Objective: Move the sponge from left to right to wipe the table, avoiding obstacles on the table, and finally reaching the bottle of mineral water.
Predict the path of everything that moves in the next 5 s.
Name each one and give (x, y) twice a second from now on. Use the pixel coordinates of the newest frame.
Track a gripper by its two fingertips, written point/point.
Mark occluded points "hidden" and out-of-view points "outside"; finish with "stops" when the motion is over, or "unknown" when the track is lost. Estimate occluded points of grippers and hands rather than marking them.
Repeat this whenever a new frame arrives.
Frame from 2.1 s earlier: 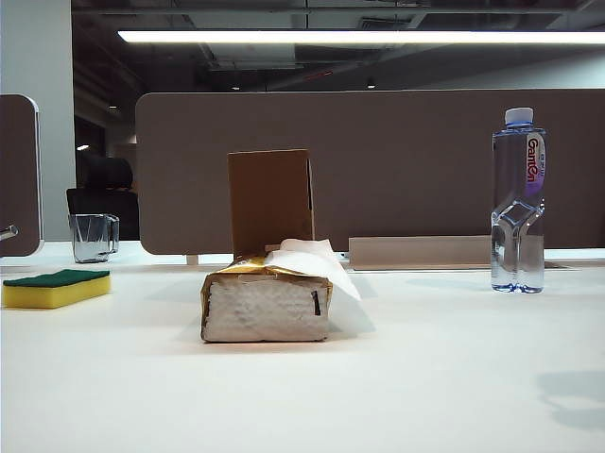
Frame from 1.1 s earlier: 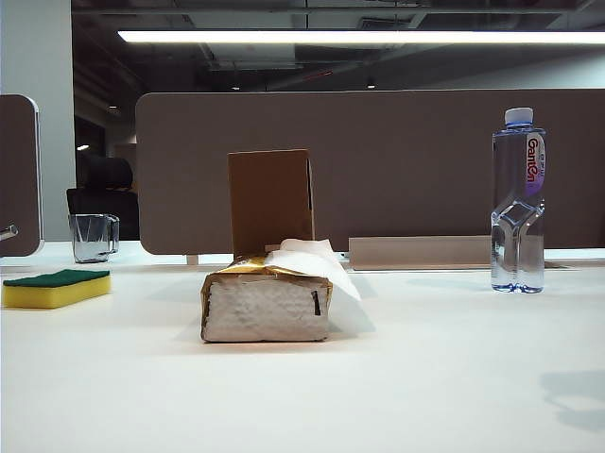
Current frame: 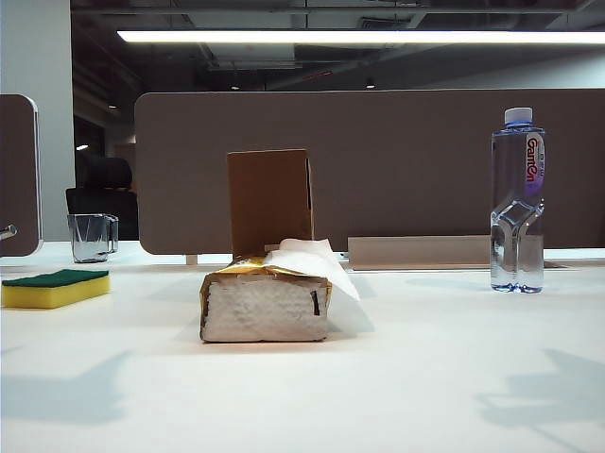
robot's left gripper: outside (9, 63)/(74, 33) (7, 146)/(68, 122) (16, 247)/(74, 222) (24, 264)/(80, 246) (16, 287)/(73, 269) (25, 296)/(81, 281) (38, 293)/(72, 285) (50, 293)/(55, 292) (54, 297)/(57, 296) (50, 302)/(53, 302)

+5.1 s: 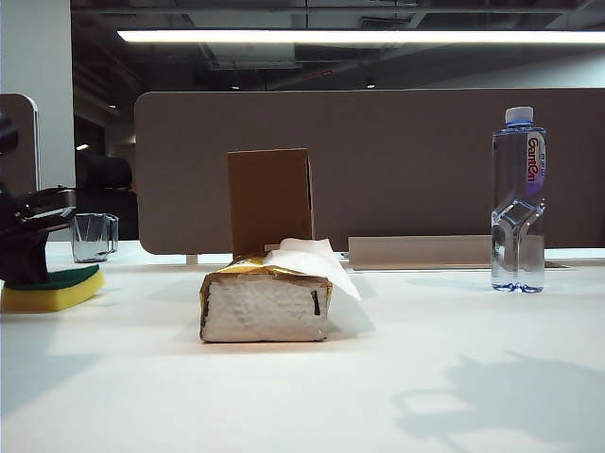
yellow and green sponge: (52, 290) (53, 292) (51, 296) (49, 300) (56, 301) (49, 307) (35, 324) (21, 334) (19, 348) (41, 359) (71, 356)
robot's left gripper: (49, 303)/(52, 302) (52, 306)/(54, 305) (48, 306)/(50, 305) (40, 307)/(43, 306) (51, 300)/(54, 299) (41, 314)/(44, 313) (15, 331)/(18, 330) (8, 339)/(11, 337) outside (28, 352)/(32, 350) (57, 344)/(61, 342)

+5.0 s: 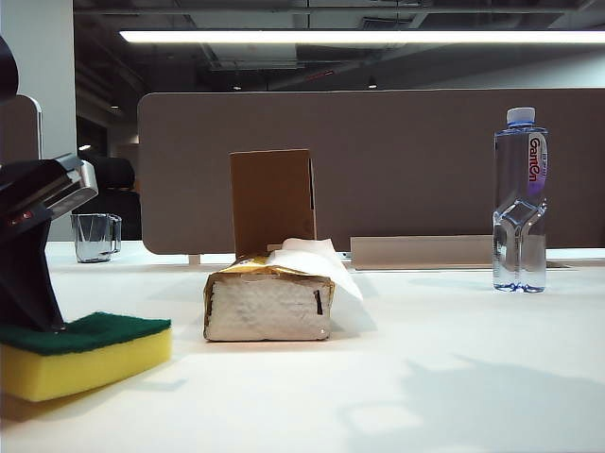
yellow and green sponge: (72, 356) (141, 366) (201, 371) (237, 371) (276, 369) (287, 360) (285, 338) (269, 359) stops
robot's left gripper: (57, 344)/(61, 342) (124, 373)/(128, 371) (195, 364)/(199, 362) (228, 372)/(232, 369) (250, 373)/(265, 364) (231, 362)/(287, 330) (205, 356)/(277, 323) (205, 358)/(284, 318) (222, 283)/(294, 232) (197, 87)/(253, 5) (138, 5)/outside
robot's right gripper: outside outside outside outside outside outside outside outside/(597, 69) (430, 36)/(488, 144) (316, 161)/(396, 259) (274, 279)/(361, 358)

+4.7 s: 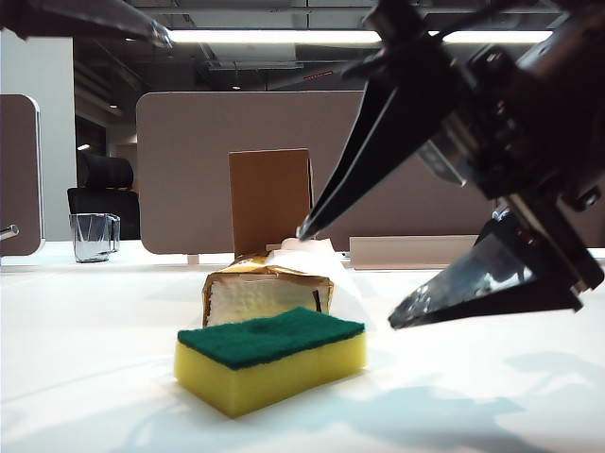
yellow and green sponge: (269, 359) (269, 359) (259, 359) (248, 360) (236, 360) (223, 363) (210, 365) (205, 361) (208, 360) (241, 362) (303, 357)
robot's left gripper: (176, 46)/outside outside outside outside outside outside outside outside outside outside outside
robot's right gripper: (295, 222)/(381, 310) (254, 279)/(337, 353) (252, 307)/(333, 372) (256, 331)/(312, 374) (249, 321)/(317, 375) (231, 323)/(295, 372) (207, 332)/(277, 381) (235, 374)/(258, 389) (248, 388)/(250, 390) (301, 383)/(304, 384) (334, 385)/(336, 386)

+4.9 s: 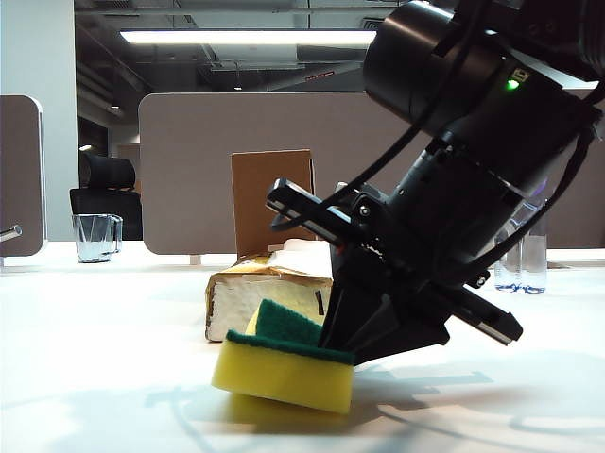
yellow and green sponge: (286, 358) (368, 353) (454, 352) (534, 351) (585, 342) (603, 335) hidden hidden (599, 303) (584, 297) (570, 293)
robot's right gripper: (331, 386)/(333, 387) (403, 372)/(405, 373) (452, 378)/(455, 378) (563, 375)/(566, 376) outside outside outside outside outside (594, 313)/(596, 313) (572, 303)/(574, 304)

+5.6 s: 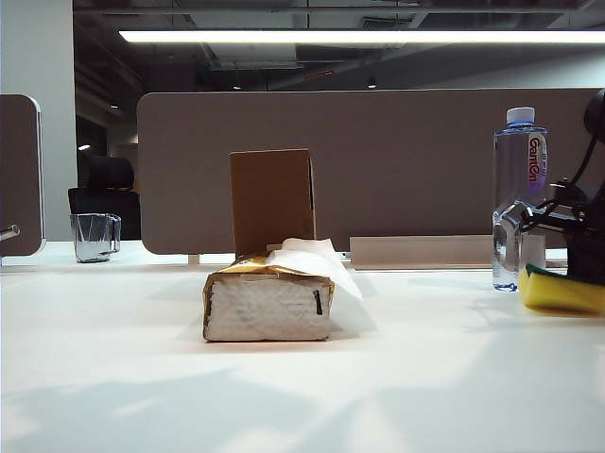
robot's right gripper: (569, 302)/(571, 303) (554, 296)/(587, 303) (558, 260)/(601, 271) (553, 247)/outside (565, 114)/outside outside outside outside outside outside outside

